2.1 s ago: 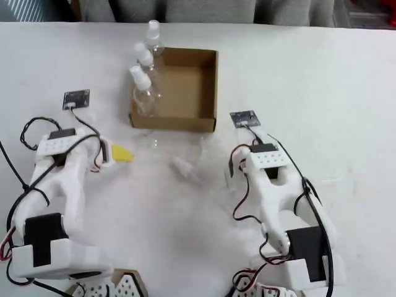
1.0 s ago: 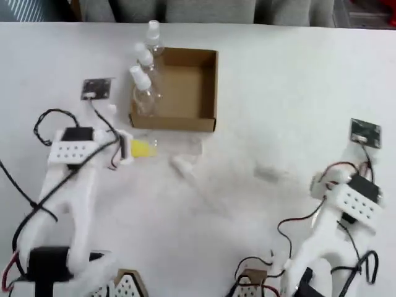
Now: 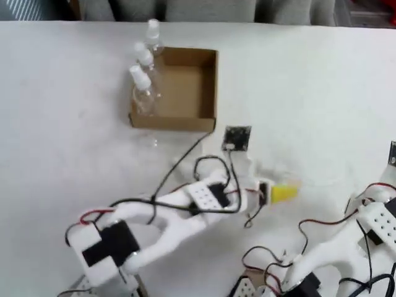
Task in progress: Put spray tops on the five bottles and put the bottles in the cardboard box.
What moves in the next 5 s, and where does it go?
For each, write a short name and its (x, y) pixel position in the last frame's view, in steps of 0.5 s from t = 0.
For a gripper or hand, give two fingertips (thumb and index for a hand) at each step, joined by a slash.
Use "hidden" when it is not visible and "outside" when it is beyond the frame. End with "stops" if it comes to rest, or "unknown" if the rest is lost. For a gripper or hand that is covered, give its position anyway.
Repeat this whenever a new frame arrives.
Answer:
white spray top with tube: (291, 177) (291, 177) (290, 178) (281, 183) (245, 197) (222, 198) (212, 193) (212, 193) (213, 188) (216, 187) (217, 186)
white spray top with tube: (196, 181) (196, 181) (196, 181) (196, 181) (196, 181) (189, 184) hidden hidden (185, 187) stops
left gripper: (247, 184)/(299, 191) (261, 179)/(307, 174) (267, 176)/(305, 168) (263, 174)/(283, 178) (255, 179)/(246, 201) (238, 178)/(235, 203) (223, 170)/(235, 197) (222, 170)/(246, 226) (212, 153)/(229, 189) (219, 151)/(238, 178) (222, 151)/(247, 179)
right gripper: (345, 215)/(367, 224) (342, 215)/(365, 221) (340, 214)/(364, 219) (339, 214)/(362, 218) (337, 215)/(362, 218) (337, 215)/(361, 218) (337, 215)/(361, 218) (335, 218)/(359, 220) stops

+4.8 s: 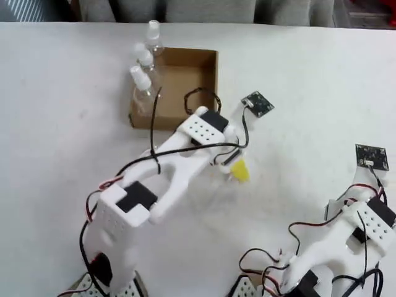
clear plastic bottle: (346, 230) (346, 231) (345, 231) (345, 231) hidden hidden hidden (267, 172) (235, 167) (202, 161) (202, 161)
white spray top with tube: (217, 187) (218, 184) (220, 181) (219, 178) (214, 173) (215, 171) (217, 160) (212, 126) (199, 89) (186, 53) (207, 67)
left gripper: (220, 150)/(247, 182) (226, 152)/(247, 175) (230, 155)/(245, 170) (229, 154)/(239, 168) (224, 151)/(232, 165) (226, 148)/(236, 162) (224, 134)/(235, 144) (205, 95)/(221, 99) (184, 53)/(208, 55) (162, 11)/(196, 12) (196, 31)/(223, 33)
right gripper: (333, 220)/(358, 222) (332, 220)/(357, 222) (332, 221)/(356, 223) (330, 219)/(355, 221) (322, 211)/(349, 214) (314, 199)/(342, 203) (285, 171)/(315, 172) (242, 146)/(274, 141) (212, 151)/(242, 142) (183, 155)/(210, 143) (183, 155)/(210, 143)

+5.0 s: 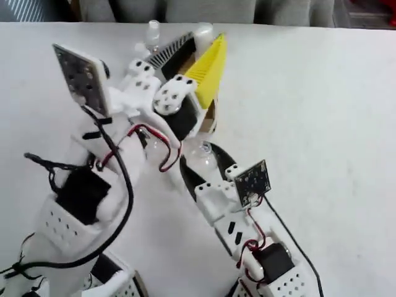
white spray top with tube: (207, 67) (204, 87) (199, 96) (198, 106) (199, 115) (198, 126) (196, 140) (199, 142) (203, 145) (204, 147) (204, 148)
left gripper: (196, 31)/(223, 33) (196, 50)/(222, 54) (188, 65)/(212, 67) (186, 78)/(208, 79) (188, 89)/(209, 89) (188, 102)/(209, 103) (186, 118)/(208, 121) (192, 121)/(213, 128) (197, 125)/(218, 133) (199, 127)/(219, 136) (200, 128)/(220, 138)

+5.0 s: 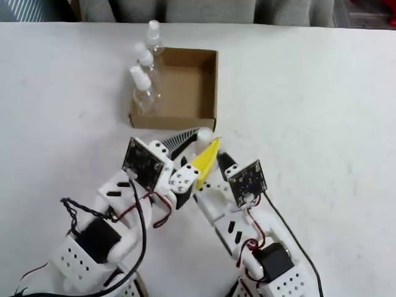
clear plastic bottle: (203, 162) (204, 161) (204, 161) (204, 161) (214, 152) (221, 139) (217, 111) (214, 83) (210, 71) (206, 62) (207, 57)
white spray top with tube: (204, 148) (204, 147) (204, 147) (204, 147) (216, 140) (224, 128) (220, 98) (215, 69) (211, 57) (206, 50) (209, 45)
left gripper: (200, 128)/(220, 138) (195, 129)/(237, 161) (191, 129)/(238, 166) (184, 121)/(237, 162) (145, 126)/(171, 143) (121, 138)/(131, 139) (122, 145)/(131, 146) (122, 153)/(131, 153) stops
right gripper: (184, 156)/(212, 147) (184, 155)/(212, 144) (184, 155)/(212, 144) (184, 155)/(212, 144) (194, 142)/(226, 133) (201, 125)/(235, 119) (199, 99)/(230, 92) (197, 73)/(226, 65) (193, 61)/(220, 54) (190, 53)/(215, 47) (193, 45)/(218, 40)

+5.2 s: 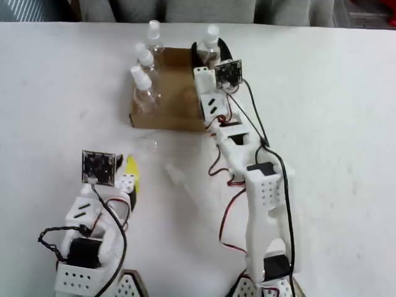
right gripper: (195, 42)/(219, 38) (195, 42)/(218, 39) (194, 44)/(217, 40) (194, 43)/(218, 40) (194, 43)/(218, 40) (195, 43)/(218, 40) (197, 43)/(229, 38) (198, 44)/(229, 39) (197, 48)/(220, 42) stops
human hand: outside outside (234, 296)/(236, 289) (233, 296)/(235, 290) (232, 296)/(234, 291) (233, 296)/(235, 291) (231, 296)/(234, 291) (237, 296)/(239, 292) (240, 296)/(243, 295) outside outside

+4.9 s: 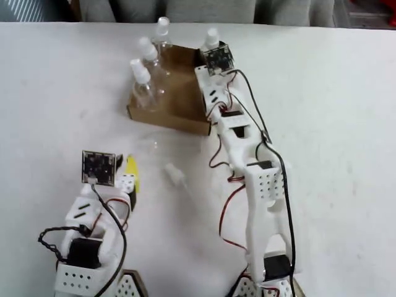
clear plastic bottle: (212, 58) (212, 58) (218, 59) (218, 59) (217, 58) (217, 58) (216, 60) (212, 64) (212, 64) (217, 59) (219, 52)
white spray top with tube: (212, 46) (212, 46) (226, 49) (226, 49) (222, 48) (219, 47) (219, 50) (213, 54) (212, 54) (222, 47) (222, 39)
right gripper: (197, 49)/(220, 41) (197, 49)/(220, 41) (199, 50)/(241, 40) (199, 50)/(241, 40) (201, 47)/(234, 41) (203, 43)/(229, 41) (202, 47)/(228, 43) (196, 54)/(220, 44) (195, 55)/(219, 43) (195, 55)/(231, 41) (196, 50)/(231, 35)

